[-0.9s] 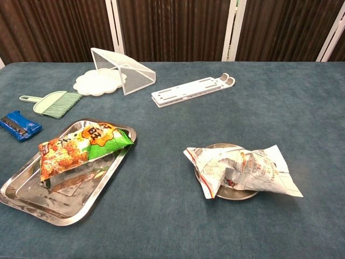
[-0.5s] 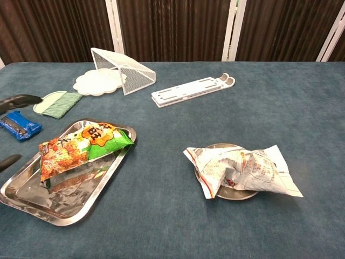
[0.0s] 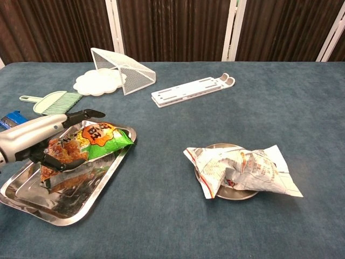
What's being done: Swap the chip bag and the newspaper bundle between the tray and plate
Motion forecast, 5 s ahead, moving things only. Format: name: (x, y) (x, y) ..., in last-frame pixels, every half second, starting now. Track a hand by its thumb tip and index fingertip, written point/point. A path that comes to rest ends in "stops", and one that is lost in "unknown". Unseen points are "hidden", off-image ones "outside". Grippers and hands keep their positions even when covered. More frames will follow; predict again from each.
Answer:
green and orange chip bag: (84, 147) (85, 147) (111, 111) (164, 102) (181, 112) (180, 115) stops
white newspaper-print bundle: (241, 170) (241, 170) (241, 170) (241, 170) (241, 170) (241, 170) (242, 170) (233, 174) (182, 193) (167, 212) (166, 216)
left robot hand: (85, 160)/(105, 115) (91, 156)/(107, 126) (119, 110)/(130, 91) (167, 100)/(181, 84) (183, 107)/(197, 79) (117, 114)/(138, 73) (12, 121)/(36, 74) (0, 121)/(26, 72) outside outside outside
right robot hand: outside outside outside outside outside (319, 176)/(285, 94) (259, 179)/(238, 122) (224, 173)/(229, 155) (172, 192)/(178, 172) (206, 177)/(179, 115) (208, 123)/(193, 69)

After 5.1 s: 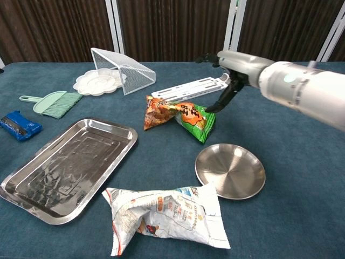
green and orange chip bag: (180, 115) (180, 113) (190, 100) (223, 105) (233, 150) (235, 158) stops
white newspaper-print bundle: (166, 216) (166, 216) (166, 216) (166, 216) (166, 216) (166, 216) (166, 216) (166, 216) (163, 214) (145, 194) (114, 146)
left robot hand: outside outside outside (0, 129)/(12, 81) (0, 137)/(20, 89) (20, 140)/(50, 96) (68, 173)/(107, 125) (123, 224)/(167, 168) (147, 229)/(182, 183) (151, 187)/(165, 169) (119, 141)/(132, 126)
right robot hand: (205, 111)/(196, 61) (177, 122)/(172, 85) (186, 110)/(187, 87) (219, 117)/(215, 84) (242, 166)/(220, 112) (287, 155)/(259, 88) outside outside outside outside outside

